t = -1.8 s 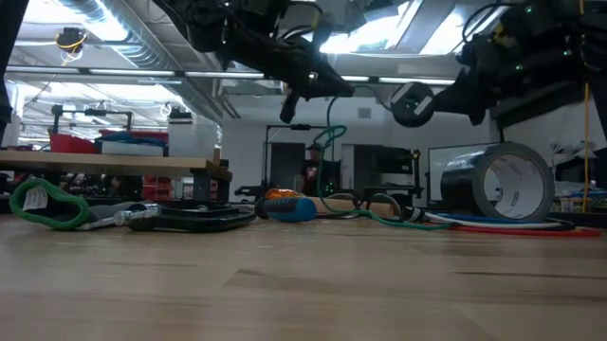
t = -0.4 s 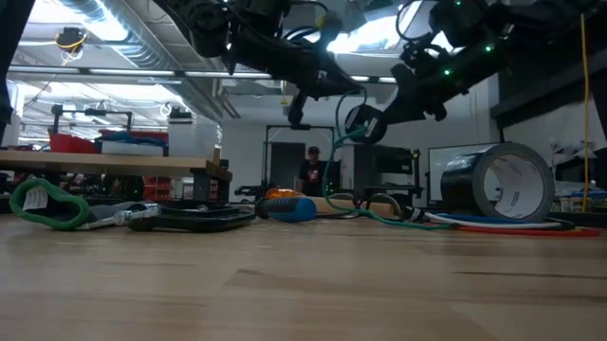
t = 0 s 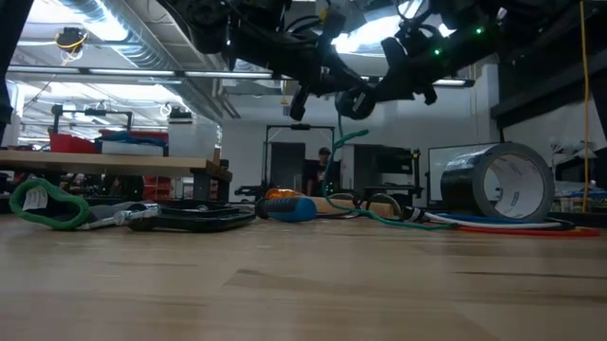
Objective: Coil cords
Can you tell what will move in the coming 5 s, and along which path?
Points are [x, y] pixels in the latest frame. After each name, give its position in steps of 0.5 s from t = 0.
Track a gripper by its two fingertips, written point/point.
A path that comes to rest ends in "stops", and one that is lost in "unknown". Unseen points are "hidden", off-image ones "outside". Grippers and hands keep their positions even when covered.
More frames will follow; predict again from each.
green cord: [340, 167] [340, 165] [341, 159] [354, 149] [358, 142] [357, 148] [360, 157] [409, 160] [441, 149] [404, 133] [430, 128]
round black cord spool: [356, 100] [349, 77] [362, 60] [368, 49] [376, 35] [379, 49] [398, 56] [402, 63] [392, 59] [382, 17] [381, 5]
robot's left gripper: [365, 86]/[365, 86] [367, 85]/[367, 85] [367, 86]/[369, 84] [366, 93]/[371, 90] [366, 97]/[366, 97] [360, 105]/[361, 105] [340, 125]/[340, 125] [341, 126]/[341, 125] [367, 101]/[369, 99] [384, 65]/[392, 57] [394, 95]/[403, 87]
robot's right gripper: [367, 100]/[367, 100] [361, 78]/[362, 78] [376, 62]/[376, 62] [381, 51]/[381, 51] [387, 40]/[387, 40] [391, 53]/[391, 53] [412, 57]/[412, 57] [410, 73]/[410, 73] [398, 58]/[398, 58] [391, 14]/[391, 14] outside

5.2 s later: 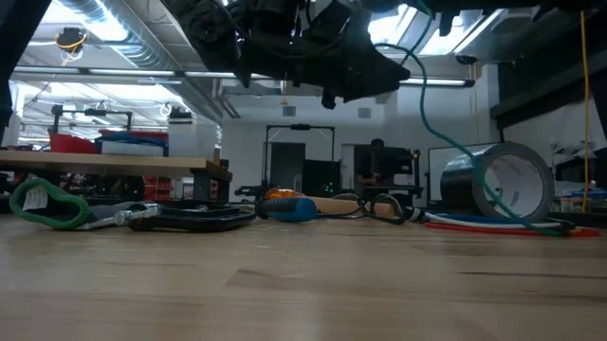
green cord: [440, 126] [430, 126] [420, 127] [410, 127] [401, 130] [400, 130] [408, 125] [416, 119] [483, 132] [497, 134] [494, 134]
round black cord spool: [381, 0] hidden hidden hidden hidden hidden hidden hidden [454, 0] [437, 0] hidden
robot's left gripper: [398, 87]/[407, 79] [398, 81]/[407, 73] [398, 80]/[407, 71] [399, 85]/[404, 81] [396, 105]/[396, 105] [383, 138]/[383, 138] [369, 165]/[369, 165] [364, 167]/[374, 160] [360, 165]/[372, 159] [393, 74]/[403, 62] [399, 70]/[408, 58]

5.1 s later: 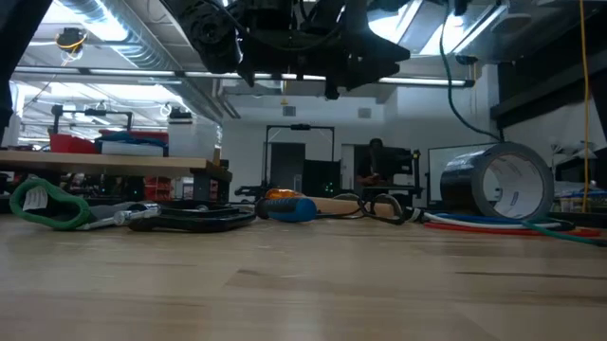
green cord: [493, 134] [489, 134] [490, 133] [492, 133] [492, 133] [488, 138] [467, 163] [455, 166] [459, 166] [456, 172] [451, 177]
round black cord spool: hidden hidden hidden hidden hidden hidden hidden [463, 17] [459, 64] [450, 102] [440, 119]
black duct tape roll: [497, 183] [496, 183] [495, 183] [495, 183] [495, 183] [495, 183] [496, 183] [496, 183] [484, 183] [479, 183] [479, 183]
robot's left gripper: [400, 69]/[409, 57] [399, 68]/[408, 57] [398, 58]/[407, 46] [437, 67]/[448, 55] [448, 68]/[457, 60] [452, 76]/[453, 75] [440, 114]/[440, 114] [413, 128]/[413, 128] [403, 106]/[403, 106] [394, 113]/[394, 113] [385, 120]/[385, 120]
robot's right gripper: outside outside outside outside outside outside outside [471, 22]/[471, 23] [475, 70]/[475, 71] [459, 101]/[459, 101] [449, 117]/[449, 117]

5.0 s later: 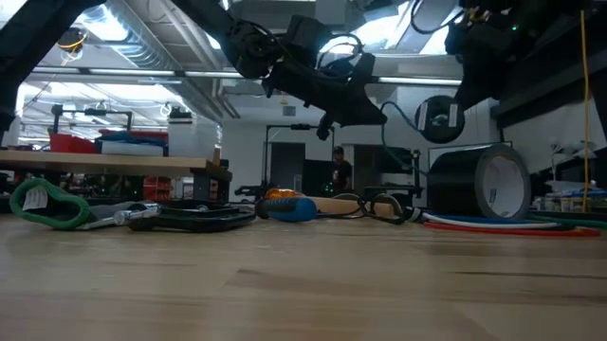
green cord: [451, 177] [451, 177] [451, 175] [451, 171] [452, 169] [453, 166] [451, 165] [447, 164] [444, 163] [451, 155] [451, 148]
round black cord spool: [440, 119] [429, 142] [422, 138] [406, 123] [399, 124] [392, 124] [399, 97] [408, 63] [418, 28] [409, 11] hidden
robot's left gripper: [385, 120]/[385, 120] [385, 119]/[385, 119] [391, 114]/[391, 114] [402, 99]/[402, 99] [401, 94]/[401, 94] [407, 80]/[407, 80] [415, 84]/[415, 84] [407, 104]/[407, 104] [413, 85]/[415, 84] [425, 79]/[426, 77] [422, 78]/[431, 71]
robot's right gripper: [449, 117]/[449, 117] [439, 138]/[439, 138] [431, 132]/[431, 132] [415, 118]/[416, 118] [421, 126]/[421, 126] [405, 127]/[405, 127] [394, 91]/[394, 91] [409, 61]/[409, 61] [430, 30]/[430, 31] [421, 16]/[421, 16] outside

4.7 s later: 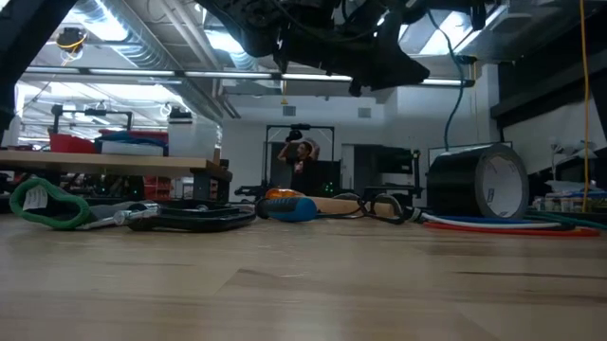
green cord: [453, 152] [450, 145] [447, 138] [440, 140] [440, 141] [436, 141] [434, 140] [431, 145] [427, 150] stops
round black cord spool: [406, 4] hidden hidden hidden hidden hidden hidden hidden hidden [484, 84] [483, 110]
robot's left gripper: [424, 79]/[428, 76] [423, 70]/[433, 63] [424, 67]/[433, 61] [425, 85]/[435, 79] [433, 80]/[435, 79] [435, 74]/[442, 69] [438, 70]/[439, 69] [428, 106]/[428, 106] [412, 121]/[412, 121] [410, 121]/[410, 121] [404, 113]/[404, 113]
robot's right gripper: [419, 5]/[419, 5] outside outside outside outside outside outside outside [482, 42]/[482, 42] [495, 88]/[495, 88] [494, 106]/[494, 106]

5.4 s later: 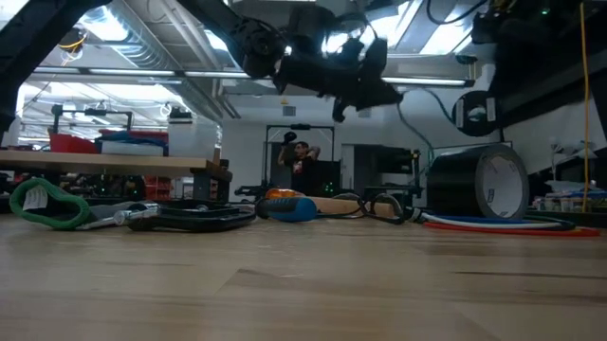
green cord: [427, 152] [414, 152] [406, 168] [404, 163] [393, 152] [384, 123] [392, 145] [391, 142] [388, 144] [382, 150] [377, 153]
round black cord spool: [476, 114] [429, 125] [414, 120] [395, 89] [413, 47] [422, 23] [422, 12] [427, 9] [443, 16] [461, 52] [456, 100]
robot's left gripper: [403, 97]/[403, 97] [423, 73]/[423, 73] [427, 91]/[427, 91] [424, 100]/[424, 100] [417, 98]/[417, 98] [419, 91]/[422, 89] [423, 87]/[429, 85] [421, 99]/[425, 98] [418, 107]/[418, 107] [398, 126]/[398, 126] [395, 125]/[395, 125]
robot's right gripper: [485, 108]/[485, 108] [437, 119]/[437, 119] [423, 116]/[423, 116] [402, 90]/[402, 90] [426, 42]/[426, 42] [434, 25]/[434, 25] [432, 15]/[432, 15] [437, 10]/[437, 10] [451, 18]/[451, 18] [481, 52]/[481, 52] [467, 97]/[467, 97]

